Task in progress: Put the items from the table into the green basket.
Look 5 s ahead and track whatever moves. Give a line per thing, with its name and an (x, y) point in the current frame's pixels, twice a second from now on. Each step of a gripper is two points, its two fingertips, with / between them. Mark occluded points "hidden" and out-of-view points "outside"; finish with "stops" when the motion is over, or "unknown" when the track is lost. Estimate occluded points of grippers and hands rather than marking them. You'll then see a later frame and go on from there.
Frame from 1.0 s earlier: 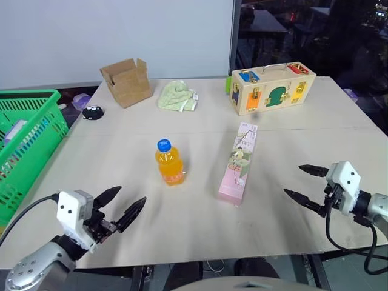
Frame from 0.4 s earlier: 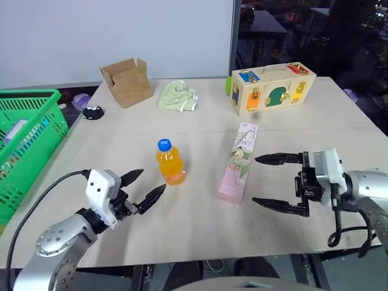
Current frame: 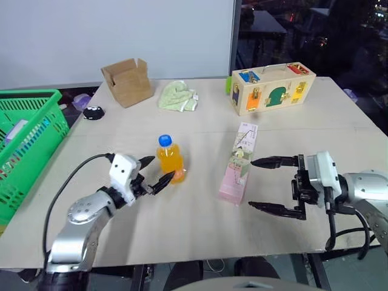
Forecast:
orange juice bottle: (171, 161) (166, 159) (15, 103) hidden (8, 184) hidden hidden hidden hidden hidden hidden
long pink box: (238, 164) (235, 163) (234, 164) (243, 165) (240, 164) (238, 162) (214, 162) (206, 162) (204, 162) (199, 161) (194, 160)
left gripper: (155, 156)/(175, 171) (161, 155)/(178, 165) (13, 97)/(28, 97) outside outside (168, 129)/(186, 136) (218, 137)/(233, 148) (212, 137)/(229, 147) (205, 140)/(222, 150) (199, 139)/(215, 148) (197, 128)/(214, 136)
right gripper: (250, 162)/(248, 202) (252, 162)/(246, 201) (212, 118)/(201, 152) (167, 102)/(152, 135) (156, 100)/(143, 139) (250, 136)/(238, 164) (283, 149)/(265, 175) (286, 156)/(267, 182) (283, 154)/(266, 181) (280, 156)/(264, 185) (278, 157)/(262, 186)

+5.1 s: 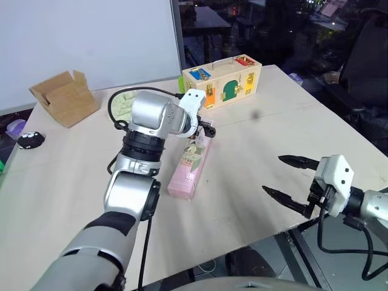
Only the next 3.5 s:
long pink box: (193, 160) (194, 159) (191, 156) (152, 130) (76, 90) hidden (3, 136) (1, 147)
left gripper: (197, 126)/(214, 134) (188, 147)/(205, 154) (184, 149)/(202, 157) (149, 125)/(167, 133) (76, 90)/(97, 96) outside outside (130, 130)/(156, 138)
right gripper: (278, 157)/(262, 186) (276, 157)/(260, 186) (274, 156)/(259, 185) (255, 147)/(242, 178) (200, 117)/(189, 153) (160, 102)/(149, 142) (183, 109)/(171, 144) (247, 122)/(232, 145)

